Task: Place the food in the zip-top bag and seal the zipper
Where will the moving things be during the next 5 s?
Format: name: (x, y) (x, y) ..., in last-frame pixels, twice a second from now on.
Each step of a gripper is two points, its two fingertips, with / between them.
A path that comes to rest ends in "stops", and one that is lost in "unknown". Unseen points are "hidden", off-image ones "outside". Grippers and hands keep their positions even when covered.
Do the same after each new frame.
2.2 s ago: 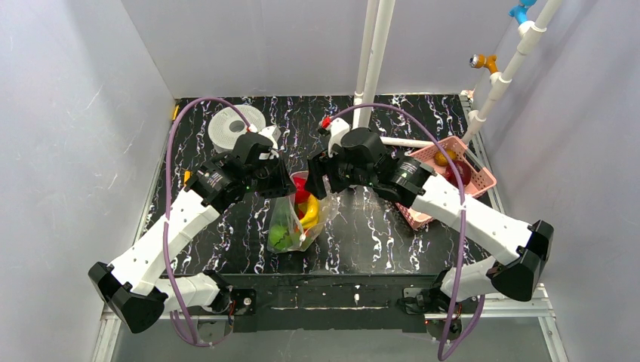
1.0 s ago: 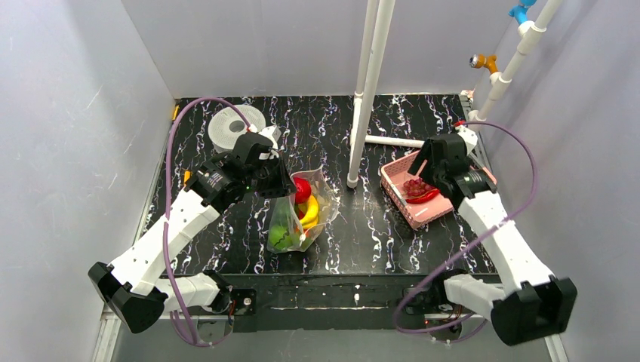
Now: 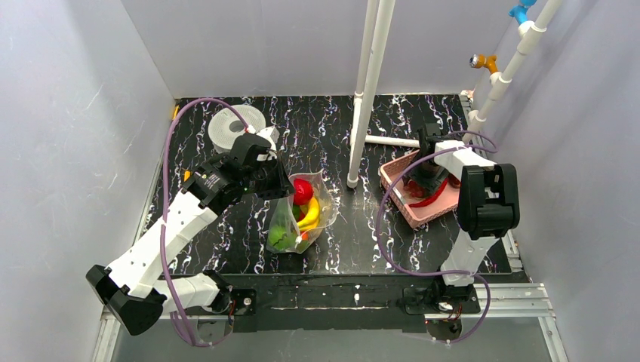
bunch of red grapes: (416, 188) (418, 183) (418, 174) (372, 186) (326, 199) (311, 210) (305, 222) stops
robot's right gripper: (407, 185)/(423, 197) (415, 185)/(418, 186) (413, 177)/(416, 179) (364, 203)/(366, 202) (321, 210)/(322, 208) (313, 213)/(315, 211) (299, 214)/(315, 203) (316, 195)/(334, 183) (412, 161)/(443, 171) (417, 173)/(443, 188) (427, 182)/(449, 197)

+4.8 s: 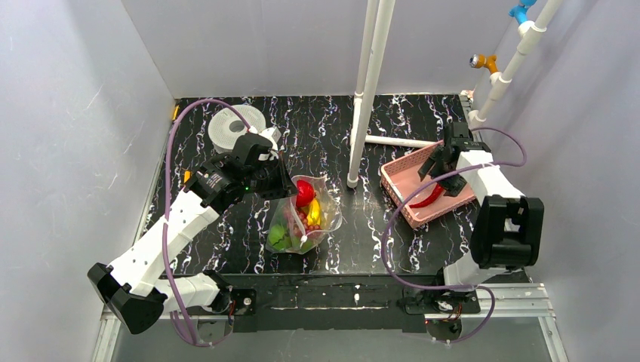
dark red apple: hidden (457, 174) (455, 175) (452, 173) (442, 174) (417, 183) (383, 182) (322, 200) (314, 196) (316, 202) (317, 209)
robot's right gripper: (424, 179)/(445, 194) (442, 165)/(467, 177) (448, 169)/(472, 176) (447, 168)/(469, 174) (431, 167)/(453, 176) (410, 169)/(430, 176) (371, 180)/(388, 176) (308, 215)/(320, 198) (304, 195)/(323, 182) (304, 195)/(328, 179) (331, 174)/(359, 162)

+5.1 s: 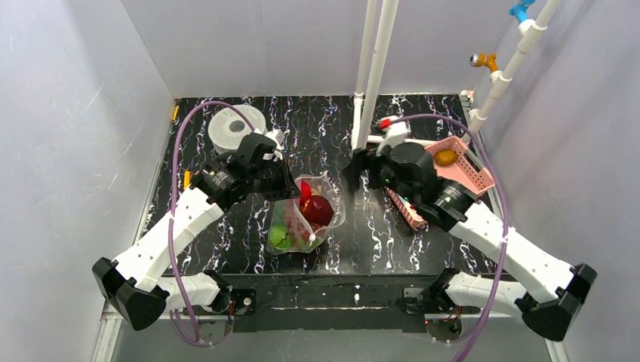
orange-brown oval fruit: (445, 157) hidden (445, 157) (445, 157) (446, 158) (446, 158) (440, 157) (411, 169) (359, 199) (316, 209) (310, 207)
robot's right gripper: (343, 169)/(372, 161) (416, 170)/(438, 189) (442, 159)/(453, 182) (443, 153)/(448, 176) (444, 151)/(449, 171) (445, 152)/(448, 164) (441, 151)/(446, 161) (409, 169)/(416, 176) (356, 204)/(363, 204) (315, 214)/(324, 211) (298, 209)/(314, 203)

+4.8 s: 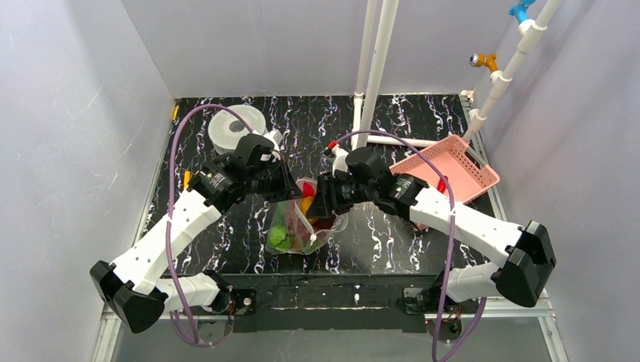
clear zip-top bag: (305, 218) (304, 219) (296, 217) (292, 216) (290, 210) (290, 207) (293, 208) stops
dark red apple: (320, 216) (318, 216) hidden hidden (304, 194) (286, 190) (286, 195) stops
orange-brown oval fruit: (310, 207) hidden (297, 209) hidden (290, 203) (281, 211) (283, 216) hidden (284, 223) stops
robot's left gripper: (304, 194)/(304, 194) (300, 193)/(300, 193) (294, 189)/(294, 189) (295, 188)/(295, 188) (285, 184)/(285, 184) (244, 190)/(264, 184) (259, 192)/(280, 214) (291, 190)/(303, 217) (300, 205)/(300, 205) (300, 209)/(300, 209) (298, 196)/(303, 205)
robot's right gripper: (306, 214)/(317, 211) (299, 209)/(316, 202) (301, 240)/(318, 231) (295, 237)/(312, 230) (311, 220)/(311, 220) (311, 192)/(311, 191) (313, 198)/(314, 198) (316, 202)/(316, 201) (316, 211)/(323, 196) (314, 215)/(326, 196) (318, 203)/(318, 203)

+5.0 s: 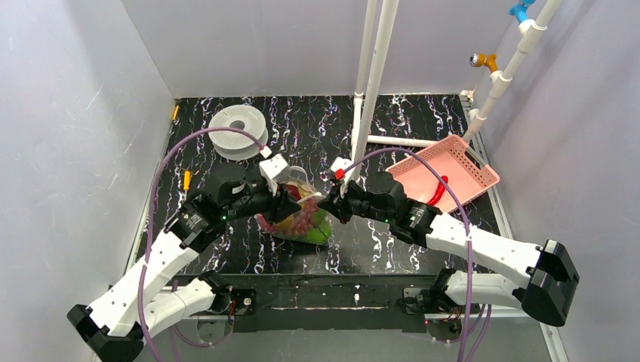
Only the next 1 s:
robot's left gripper: (298, 200)/(301, 205) (308, 177)/(318, 204) (321, 183)/(325, 207)

